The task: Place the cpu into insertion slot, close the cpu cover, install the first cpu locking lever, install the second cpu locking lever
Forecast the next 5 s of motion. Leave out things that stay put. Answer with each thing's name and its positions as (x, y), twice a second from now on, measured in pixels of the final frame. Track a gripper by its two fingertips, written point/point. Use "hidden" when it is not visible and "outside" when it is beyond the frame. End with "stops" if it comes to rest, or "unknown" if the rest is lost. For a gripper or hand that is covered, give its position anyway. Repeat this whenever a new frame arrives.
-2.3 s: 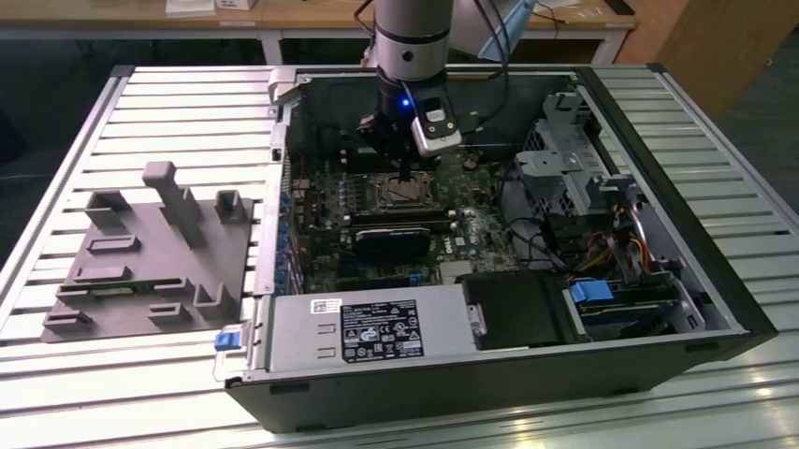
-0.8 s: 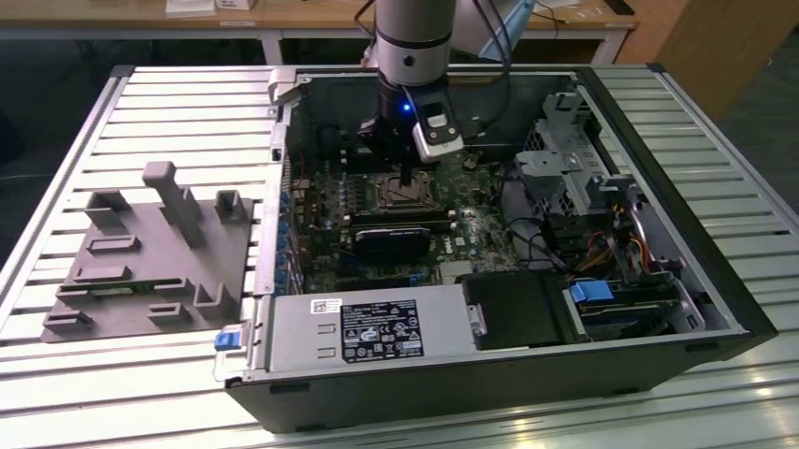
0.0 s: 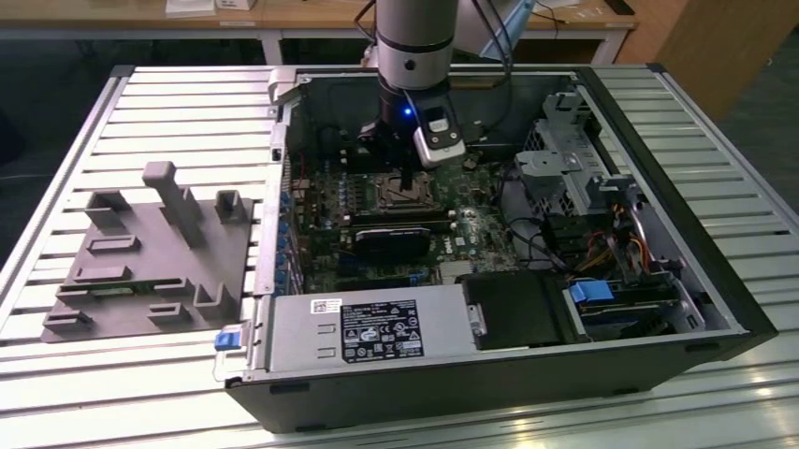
gripper: (409, 185)/(409, 185) (409, 187)/(409, 187) (410, 189)/(410, 189) (410, 192)/(410, 192) (411, 195)/(411, 195) (409, 198)/(409, 198) (406, 196)/(405, 196) (403, 198)/(403, 198) (401, 200)/(401, 200) stops

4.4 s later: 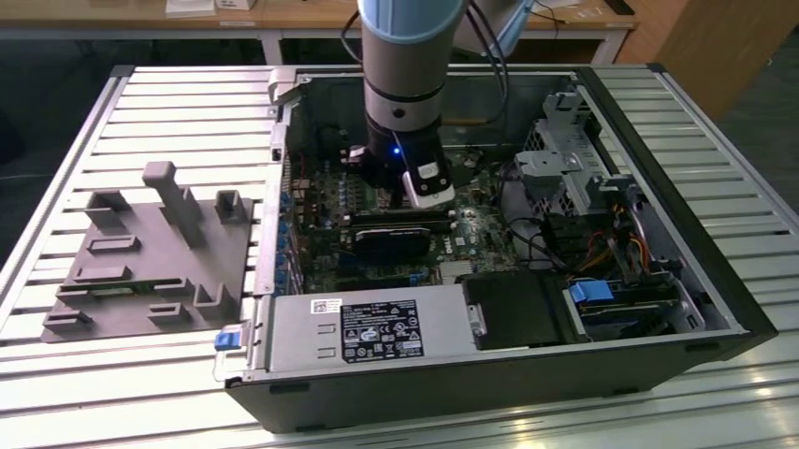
gripper: (399, 202)/(398, 202) (396, 203)/(396, 203) (394, 203)/(393, 203) (392, 206)/(392, 206) (391, 207)/(391, 207) (389, 208)/(389, 208) (388, 208)/(388, 208) (384, 209)/(384, 209) stops

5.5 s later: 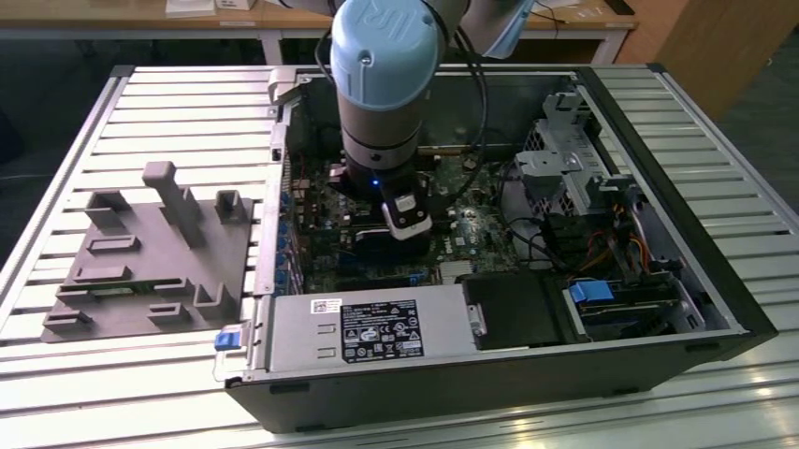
gripper: (380, 207)/(379, 207) (379, 207)/(379, 207) (378, 207)/(378, 207) (376, 208)/(376, 208) (376, 208)/(375, 208) (376, 206)/(375, 206) (376, 202)/(376, 202) (376, 195)/(376, 195) stops

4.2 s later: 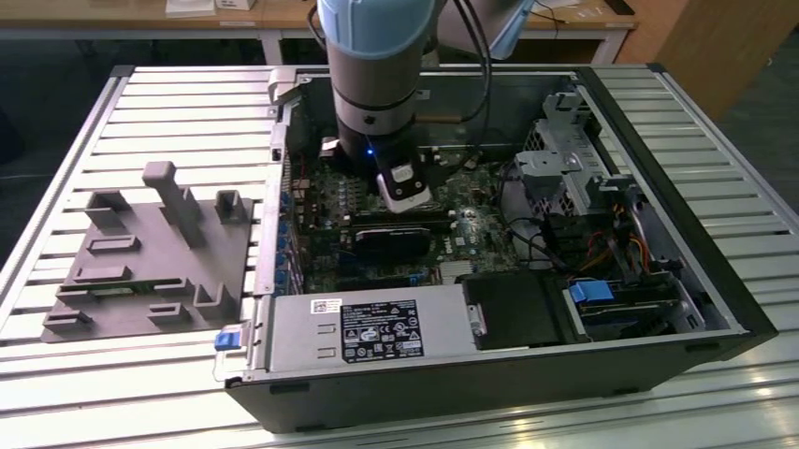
gripper: (376, 187)/(376, 187) (377, 190)/(377, 190) (384, 191)/(383, 191) (396, 192)/(396, 192) (407, 193)/(407, 193) (412, 195)/(412, 195) (412, 194)/(412, 194) (411, 190)/(411, 190) stops

